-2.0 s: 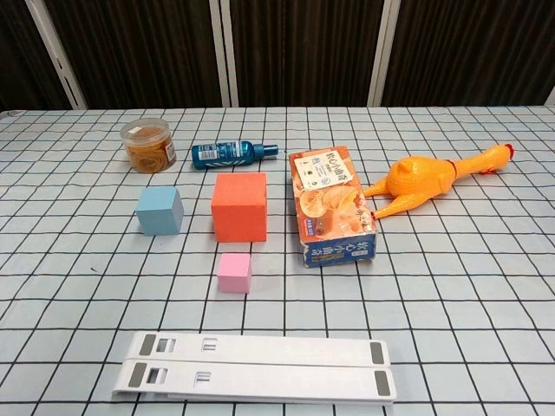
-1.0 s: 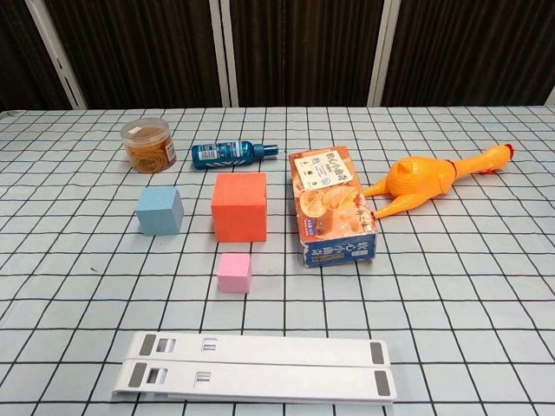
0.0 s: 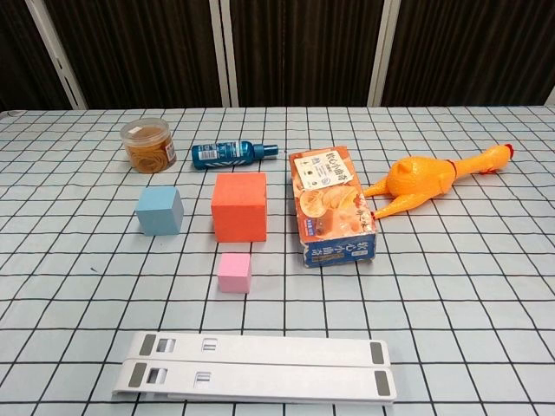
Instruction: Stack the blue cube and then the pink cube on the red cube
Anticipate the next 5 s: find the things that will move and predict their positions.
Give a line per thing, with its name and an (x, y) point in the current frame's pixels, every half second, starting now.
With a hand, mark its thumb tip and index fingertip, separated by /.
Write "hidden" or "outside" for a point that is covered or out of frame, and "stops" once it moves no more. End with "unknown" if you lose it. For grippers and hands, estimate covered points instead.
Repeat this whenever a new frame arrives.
blue cube: (160, 211) (160, 211) (160, 211) (160, 211) (160, 211) (160, 211) (160, 211) (161, 211) (162, 211) (168, 199) (191, 163)
robot hand with orange fingertips: outside (28, 228)/(63, 167) (103, 227)/(127, 176) (146, 215)/(158, 172) (144, 220)/(157, 178) (151, 226)/(163, 185) (158, 221)/(169, 186) (158, 217)/(168, 187) (160, 216)/(169, 186) (164, 205)/(175, 176) (187, 167)/(198, 136)

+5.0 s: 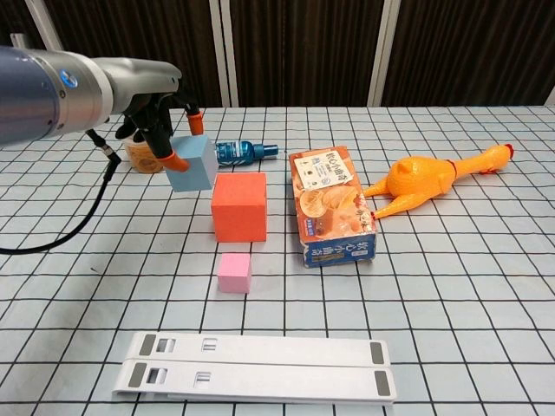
blue cube: (191, 163) (212, 155) (223, 164) (228, 164) (236, 168) (233, 168) (232, 167) (232, 167) stops
robot hand with orange fingertips: (187, 167)/(198, 136) (211, 158)/(221, 127) (224, 168)/(231, 138) (229, 169)/(235, 138) (238, 172)/(243, 142) (235, 172)/(240, 142) (234, 172)/(239, 141) (235, 171)/(240, 141) (235, 169)/(243, 136) (225, 153)/(240, 109) (205, 171)/(228, 126)

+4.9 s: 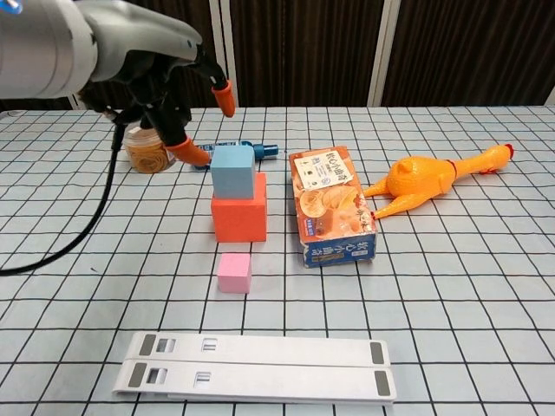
robot hand with orange fingertips: (208, 161)/(231, 116) (193, 211)/(216, 166) (186, 251)/(210, 207) (199, 278)/(222, 237) (213, 286)/(233, 247) (217, 283)/(234, 249) (221, 283)/(237, 250) (219, 279)/(237, 244) (220, 282)/(240, 246) (222, 284)/(240, 249) (221, 285)/(238, 251)

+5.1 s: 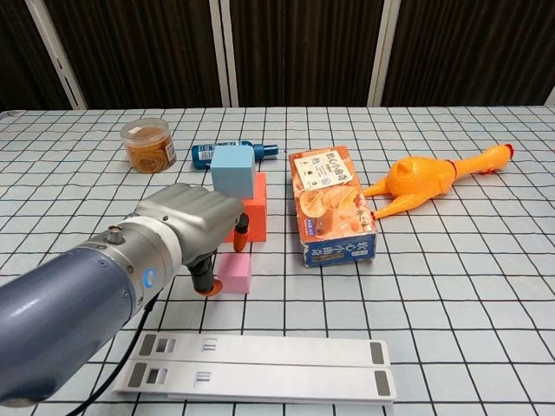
pink cube: (235, 273) (235, 273) (235, 273) (235, 273) (235, 273) (233, 270) (236, 254) (246, 204) (244, 145) (219, 124) (217, 128)
robot hand with orange fingertips: (221, 285)/(238, 251) (224, 281)/(239, 250) (226, 284)/(241, 253) (226, 282)/(240, 254) (226, 281)/(239, 254) (226, 277)/(238, 252) (229, 262)/(241, 236) (238, 210)/(251, 183) (235, 147)/(245, 123) (213, 125)/(220, 103) (210, 129)/(218, 108)

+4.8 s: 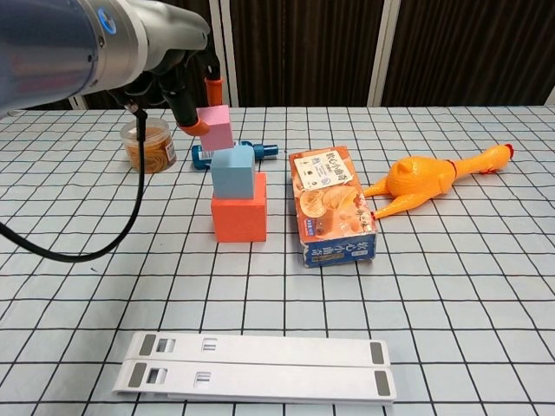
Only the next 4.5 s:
pink cube: (215, 128) (219, 128) (216, 133) (220, 136) (219, 142) (223, 142) stops
robot hand with orange fingertips: (208, 129)/(216, 107) (212, 128)/(220, 108) (207, 133)/(219, 114) (212, 133)/(223, 115) (212, 141)/(221, 122) (217, 141)/(225, 122) (220, 141)/(229, 122) (218, 128)/(229, 106) (168, 101)/(188, 65) (99, 89)/(129, 37)

